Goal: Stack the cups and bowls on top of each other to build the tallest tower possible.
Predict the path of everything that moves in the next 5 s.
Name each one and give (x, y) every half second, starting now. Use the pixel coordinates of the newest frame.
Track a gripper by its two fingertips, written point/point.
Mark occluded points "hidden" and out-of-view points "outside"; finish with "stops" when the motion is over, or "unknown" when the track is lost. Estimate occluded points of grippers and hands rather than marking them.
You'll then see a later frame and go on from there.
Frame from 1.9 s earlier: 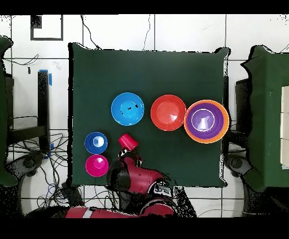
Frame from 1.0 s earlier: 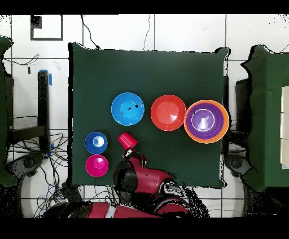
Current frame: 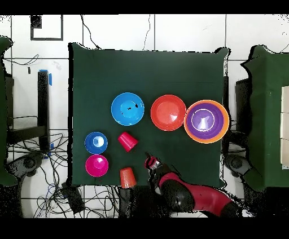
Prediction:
gripper: (146, 152)/(152, 156) (152, 160)/(157, 164) (138, 168)/(142, 170) (126, 167)/(130, 168) (129, 162)/(133, 163) (131, 158)/(135, 159) (131, 153)/(136, 152) (132, 148)/(138, 147) (136, 147)/(142, 146) (138, 145)/(144, 144) (141, 139)/(147, 138)

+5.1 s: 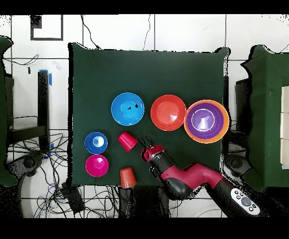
gripper: (139, 137)/(145, 135) (132, 135)/(138, 133) (126, 133)/(132, 131) (125, 130)/(130, 127) (126, 129)/(132, 127) (131, 133)/(136, 131) (134, 140)/(140, 138) (135, 148)/(140, 146) (130, 152)/(135, 151) (122, 152)/(126, 150) (119, 149)/(124, 147)

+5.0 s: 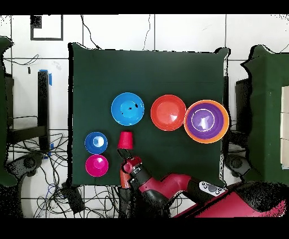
pink-red plastic cup: (126, 141) (127, 138) (134, 136) (140, 134) (144, 133) (148, 135) (159, 141) (160, 151) (162, 162) (168, 170) (174, 172)
gripper: (119, 149)/(124, 147) (122, 143)/(127, 141) (134, 135)/(139, 135) (141, 134)/(143, 134) (139, 135)/(139, 135) (143, 135)/(143, 135) (154, 140)/(154, 140) (156, 150)/(156, 150) (156, 160)/(156, 160) (164, 167)/(164, 167) (168, 169)/(168, 169)

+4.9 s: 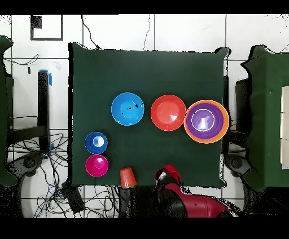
pink-red plastic cup: (173, 174) (179, 167) (184, 159) (189, 158) (202, 153) (228, 157) (241, 161) (238, 155) (227, 144) (216, 133) (213, 123)
gripper: (167, 170)/(167, 170) (173, 163)/(173, 163) (177, 153)/(177, 153) (180, 154)/(180, 154) (196, 154)/(196, 154) (219, 158)/(219, 158) (236, 163)/(236, 163) (232, 157)/(232, 157) (218, 143)/(218, 143) (206, 133)/(206, 133) (205, 122)/(205, 122)

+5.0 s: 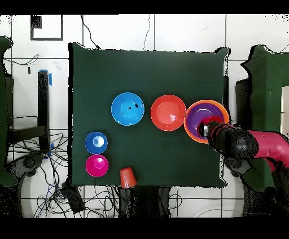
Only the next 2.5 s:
pink-red plastic cup: (213, 124) (217, 117) (223, 113) (224, 112) (223, 112) (220, 113)
gripper: (205, 123)/(205, 123) (208, 118)/(208, 118) (214, 113)/(214, 113) (216, 112)/(216, 112) (215, 113)/(215, 113) (211, 112)/(211, 112)

